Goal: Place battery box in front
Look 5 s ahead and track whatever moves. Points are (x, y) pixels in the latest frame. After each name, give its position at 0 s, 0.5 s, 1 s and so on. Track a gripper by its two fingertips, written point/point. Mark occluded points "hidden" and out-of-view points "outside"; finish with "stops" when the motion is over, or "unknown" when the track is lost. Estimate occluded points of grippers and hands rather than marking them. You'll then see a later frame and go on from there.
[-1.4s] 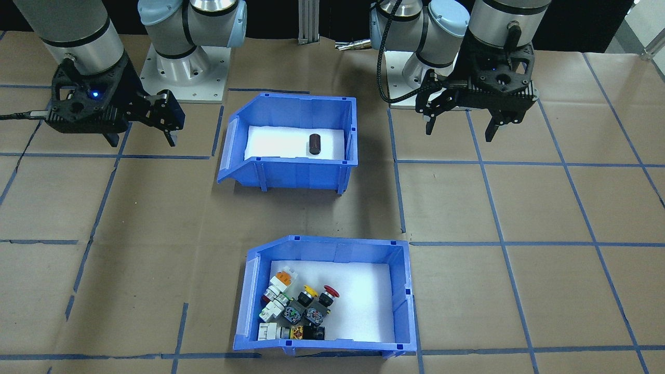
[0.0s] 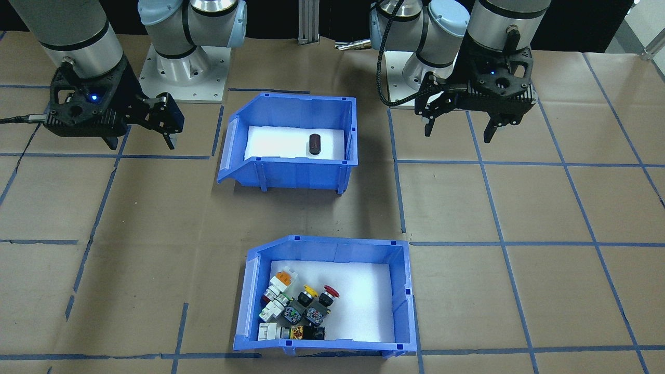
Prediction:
blue bin with black batteries: (291, 142) (291, 142) (291, 142) (291, 142) (291, 142) (291, 142) (291, 142) (291, 142) (291, 142) (296, 139) (304, 135)
left gripper: (171, 149)/(113, 149) (203, 167)/(150, 170) (234, 185)/(186, 191) (266, 203)/(223, 212) (325, 200)/(300, 217) (345, 211)/(330, 232) (356, 225)/(350, 250) (359, 237)/(355, 261) (360, 249)/(358, 271) (358, 256)/(357, 273) (355, 260)/(355, 272)
right gripper: (427, 136)/(486, 142) (411, 128)/(466, 131) (395, 120)/(445, 119) (379, 112)/(425, 108) (346, 89)/(372, 94) (328, 81)/(342, 92) (312, 75)/(316, 93) (308, 81)/(310, 99) (305, 88)/(307, 106) (308, 89)/(309, 103) (313, 86)/(314, 96)

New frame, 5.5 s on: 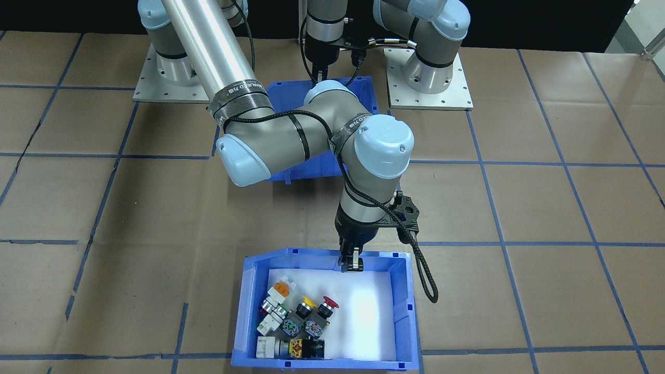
blue bin with black batteries: (312, 131) (343, 143) (375, 155) (398, 186) (390, 231) (348, 272) (321, 290) (310, 292) (304, 289) stops
blue bin with push buttons: (326, 309) (254, 306) (182, 304) (115, 283) (77, 248) (76, 223) (80, 209) (89, 196) (101, 180) (114, 167) (128, 157)
left gripper: (352, 265)/(352, 271) (278, 259)/(277, 265) (204, 252)/(201, 259) (121, 228)/(117, 234) (67, 195)/(62, 200) (72, 172)/(66, 177) (77, 160)/(72, 165) (88, 148)/(84, 153) (101, 133)/(98, 138) (115, 121)/(112, 126) (128, 111)/(125, 117)
right gripper: (319, 83)/(319, 88) (352, 99)/(351, 105) (384, 116)/(383, 121) (411, 146)/(409, 151) (409, 190)/(407, 196) (371, 235)/(369, 241) (344, 255)/(343, 261) (331, 257)/(330, 263) (323, 255)/(322, 261) stops

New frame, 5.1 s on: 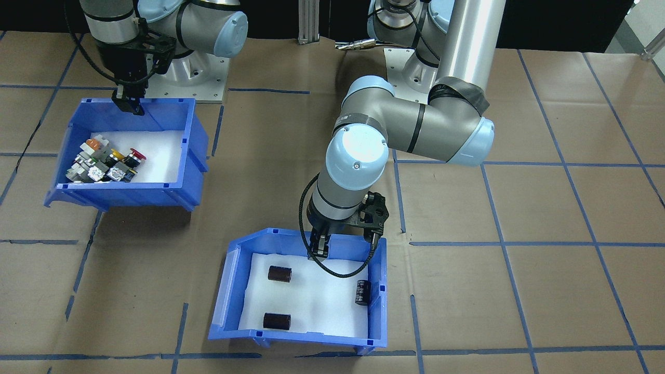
blue bin with push buttons: (131, 155) (167, 148) (202, 143) (225, 150) (250, 156) (270, 160) stops
left gripper: (131, 109)/(129, 114) (170, 105)/(169, 109) (208, 101)/(207, 105) (236, 109)/(236, 114) (263, 116)/(263, 120) (282, 119)/(282, 123) (279, 120)/(279, 124) (277, 120)/(276, 124) (255, 109)/(248, 120) (230, 111)/(194, 129) (211, 129)/(157, 144)
right gripper: (319, 252)/(318, 260) (369, 225)/(402, 231) (418, 198)/(482, 202) (435, 166)/(496, 174) (441, 142)/(499, 150) (433, 131)/(487, 139) stops

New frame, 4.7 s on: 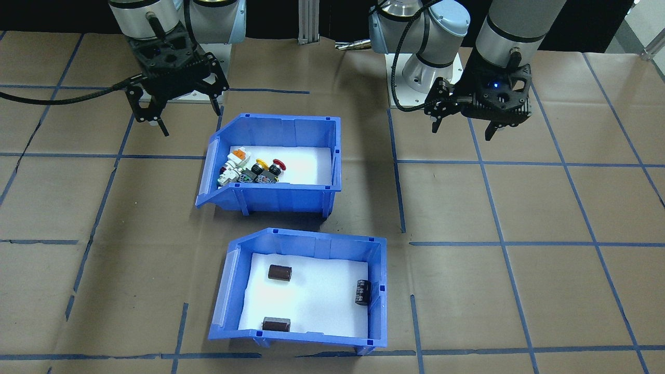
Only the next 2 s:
left gripper: (219, 115)/(167, 135) (205, 139)/(149, 151) (192, 162)/(132, 165) (186, 162)/(126, 162) (179, 163)/(120, 158)

